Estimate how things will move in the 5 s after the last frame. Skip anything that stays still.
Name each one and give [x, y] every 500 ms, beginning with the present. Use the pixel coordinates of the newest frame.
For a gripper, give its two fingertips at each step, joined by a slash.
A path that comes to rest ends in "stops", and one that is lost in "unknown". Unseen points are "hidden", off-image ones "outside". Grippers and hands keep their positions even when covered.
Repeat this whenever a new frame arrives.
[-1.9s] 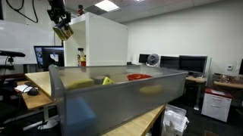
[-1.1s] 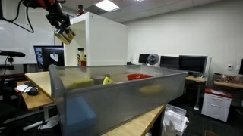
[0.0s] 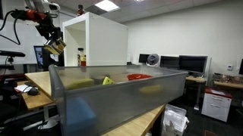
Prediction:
blue and gold rectangular meat can: [55, 46] [53, 49] [51, 49] [49, 47] [49, 45] [51, 44] [52, 44] [52, 44] [52, 44] [51, 45] [50, 47]
gripper: [58, 45]/[51, 44] [57, 47]/[51, 46] [51, 49]/[45, 48] [50, 46]/[45, 45] [51, 45]/[46, 44] [53, 44]/[48, 43] [53, 43]/[48, 42] [53, 43]/[48, 42] [52, 44]/[48, 43] [52, 45]/[48, 44] [52, 46]/[48, 45]

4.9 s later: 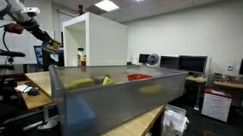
blue and gold rectangular meat can: [51, 46] [48, 51] [43, 53] [38, 54] [34, 54] [39, 47] [43, 44] [44, 43] [45, 47] [46, 49] [47, 51]
gripper: [52, 45]/[48, 44] [49, 50]/[44, 49] [44, 52]/[40, 52] [40, 53]/[35, 53] [37, 52]/[31, 52] [47, 44]/[39, 43] [51, 43]/[41, 40] [49, 43]/[39, 40] [51, 48]/[41, 45] [51, 51]/[41, 47] [51, 52]/[43, 49]

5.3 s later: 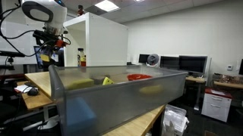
blue and gold rectangular meat can: [47, 53] [53, 52] [58, 51] [59, 53] [60, 54] [59, 55] [59, 54] [60, 53] stops
gripper: [51, 54]/[43, 51] [56, 53]/[48, 50] [61, 51]/[54, 49] [62, 52]/[56, 51] [62, 54]/[57, 53] [60, 54]/[55, 53] [60, 53]/[55, 52] stops

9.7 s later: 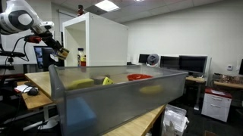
gripper: [62, 53]/[58, 52] [62, 52]/[58, 52] [61, 55]/[57, 54] [60, 56]/[56, 55] [64, 51]/[60, 51] [66, 49]/[62, 49] [66, 49]/[62, 50] [66, 50]/[61, 50] [64, 52]/[60, 53] stops

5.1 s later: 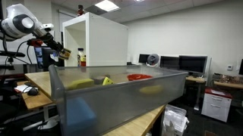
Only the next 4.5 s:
blue and gold rectangular meat can: [64, 54] [68, 53] [79, 53] [84, 54] [84, 54] [82, 56] [78, 58] [76, 61] [76, 62] [76, 63]
gripper: [64, 53]/[60, 53] [66, 53]/[63, 53] [83, 52]/[80, 52] [84, 53]/[80, 53] [84, 53]/[80, 53] [83, 55]/[79, 54] [78, 57]/[75, 57] [78, 60]/[75, 60] [78, 61]/[73, 60] [78, 61]/[72, 60]

